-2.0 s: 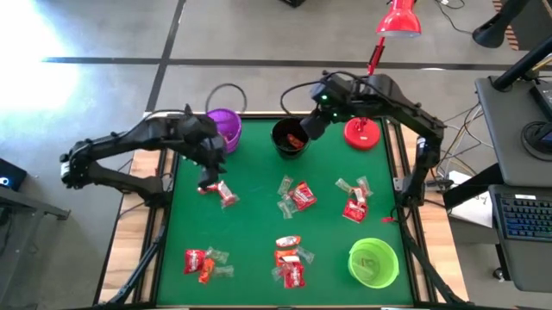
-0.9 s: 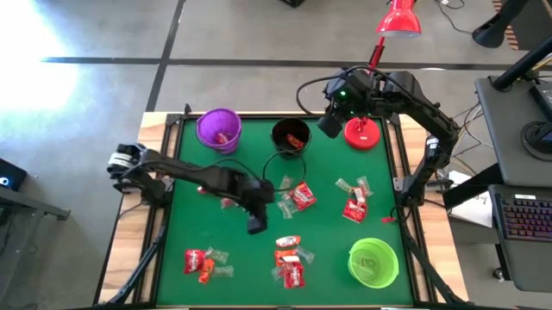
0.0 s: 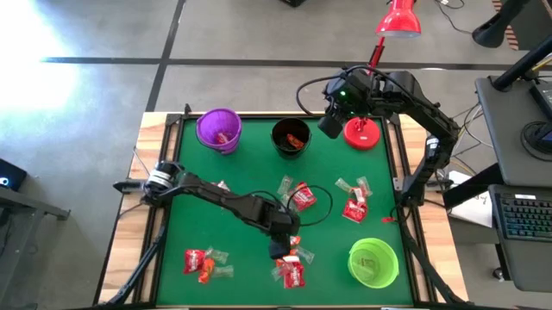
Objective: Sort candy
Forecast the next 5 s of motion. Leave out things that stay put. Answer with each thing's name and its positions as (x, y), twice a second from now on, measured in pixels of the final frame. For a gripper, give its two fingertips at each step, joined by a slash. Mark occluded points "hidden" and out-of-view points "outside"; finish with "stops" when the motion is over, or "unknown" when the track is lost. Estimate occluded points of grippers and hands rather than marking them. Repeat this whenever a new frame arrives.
orange and white wrapped candy: (288, 241) (288, 241) hidden hidden hidden hidden (283, 179) (277, 152) (271, 125) (273, 118) (276, 116)
robot's left gripper: (283, 229)/(285, 240) (281, 234)/(284, 245) (283, 238)/(285, 249) (284, 240)/(284, 244) (277, 234)/(277, 235) (274, 210)/(274, 211) (266, 174)/(266, 174) (261, 141)/(261, 141) (266, 124)/(266, 125) (270, 123)/(270, 123) (276, 119)/(276, 120)
robot's right gripper: (327, 109)/(333, 102) (327, 110)/(332, 102) (327, 110)/(332, 102) (327, 110)/(332, 102) (327, 110)/(332, 102) (327, 110)/(332, 102) (327, 110)/(332, 102) (323, 114)/(327, 106) (307, 129)/(309, 120) (288, 126)/(291, 118) (286, 127)/(289, 119)

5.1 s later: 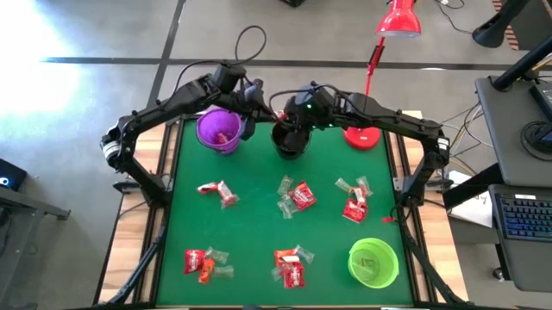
orange and white wrapped candy: (277, 115) (278, 114) (281, 111) (282, 110) (289, 110) (292, 118) (290, 130) (287, 143) stops
robot's left gripper: (276, 118)/(276, 119) (277, 117)/(277, 117) (281, 114)/(281, 114) (280, 105)/(280, 107) (276, 104)/(276, 110) (255, 119)/(255, 125) (235, 138)/(234, 143) (221, 169)/(221, 173) (220, 183)/(220, 188) (224, 195)/(225, 200) (229, 196)/(230, 201)
robot's right gripper: (283, 125)/(287, 117) (281, 117)/(285, 109) (284, 113)/(285, 112) (290, 109)/(290, 108) (298, 109)/(298, 109) (295, 117)/(298, 112) (296, 117)/(301, 110) (305, 124)/(310, 117) (312, 126)/(318, 119) (322, 121)/(328, 114) (329, 119)/(335, 111)

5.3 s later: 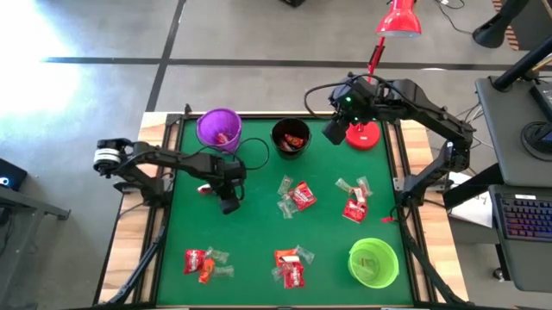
pink wrapped candy: hidden hidden hidden (243, 195) (264, 169) (275, 147) (278, 140) stops
robot's left gripper: (229, 197)/(231, 202) (231, 198)/(231, 199) (232, 202)/(232, 202) (242, 196)/(242, 196) (271, 165)/(271, 165) (276, 140)/(276, 140) (279, 138)/(279, 138) stops
robot's right gripper: (329, 119)/(335, 111) (329, 119)/(335, 111) (329, 119)/(335, 111) (328, 124)/(333, 116) (322, 130)/(326, 122) (297, 142)/(300, 135) (281, 146)/(285, 136) (285, 139)/(289, 130) (284, 139)/(289, 130) (284, 137)/(286, 132) (285, 134)/(285, 134)

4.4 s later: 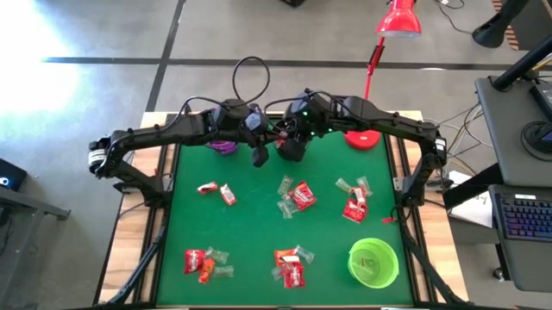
pink wrapped candy: (279, 139) (279, 139) (283, 139) (297, 147) (322, 173) (348, 214) (367, 245) (370, 258) (367, 263) stops
robot's left gripper: (281, 137)/(281, 137) (282, 136)/(282, 136) (281, 138)/(281, 139) (275, 134)/(277, 141) (272, 133)/(273, 140) (270, 134)/(271, 141) (268, 128)/(269, 134) (265, 129)/(267, 136) (260, 135)/(262, 141) (257, 154)/(259, 164) (263, 189)/(264, 198)
robot's right gripper: (284, 138)/(287, 131) (285, 134)/(285, 134) (288, 135)/(288, 135) (303, 145)/(303, 145) (327, 176)/(327, 176) (351, 215)/(351, 215) (374, 245)/(374, 245) (379, 258)/(379, 258) (378, 260)/(381, 254) (377, 238)/(382, 230) (362, 208)/(368, 202)

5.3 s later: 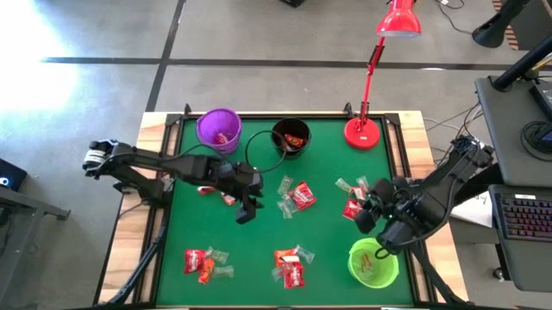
orange candy packet: (286, 257) (286, 257) (286, 257) (286, 257) (286, 257) (287, 257) (285, 257) (285, 220) (286, 166) (284, 141) (284, 137)
robot's left gripper: (263, 198)/(264, 207) (269, 215)/(268, 225) (282, 231)/(282, 242) (286, 244)/(287, 255) (282, 247)/(284, 258) (283, 251)/(283, 254) (281, 253)/(281, 253) (279, 217)/(279, 217) (280, 165)/(280, 165) (278, 137)/(278, 137) (279, 133)/(279, 133)
robot's right gripper: (359, 199)/(365, 194) (357, 196)/(363, 191) (357, 198)/(364, 192) (360, 202)/(365, 195) (360, 202)/(365, 195) (360, 202)/(366, 196) (360, 202)/(366, 195) (360, 202)/(366, 195) (359, 200)/(365, 194) (355, 193)/(361, 187) (354, 187)/(360, 182)

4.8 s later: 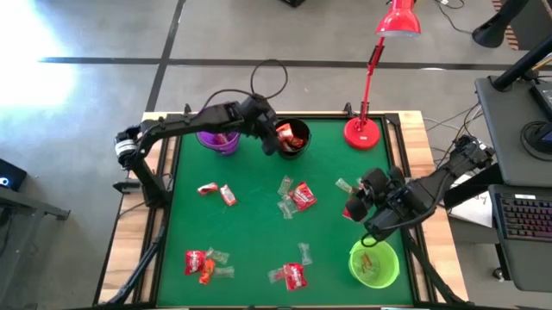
orange candy packet: (283, 133) (286, 141) (287, 145) (287, 145) (287, 145) (287, 145) (287, 145) (287, 145) (287, 145) hidden hidden
red candy packet: (302, 196) (302, 196) (302, 196) (302, 196) (302, 196) (302, 196) (302, 196) (301, 194) (304, 189) (295, 161) (288, 139)
robot's left gripper: (277, 133)/(277, 133) (279, 133)/(281, 137) (273, 134)/(275, 139) (262, 134)/(263, 139) (259, 133)/(260, 139) (257, 135)/(258, 140) (257, 135)/(258, 140) (257, 135)/(258, 141) (255, 137)/(256, 142) (255, 137)/(256, 142) (269, 137)/(270, 143)
robot's right gripper: (354, 188)/(361, 183) (353, 185)/(360, 180) (346, 173)/(353, 168) (328, 160)/(337, 156) (310, 174)/(318, 169) (303, 189)/(310, 183) (302, 197)/(308, 191) (305, 198)/(308, 195) (306, 190)/(306, 190) (303, 160)/(303, 160) (293, 137)/(293, 137)

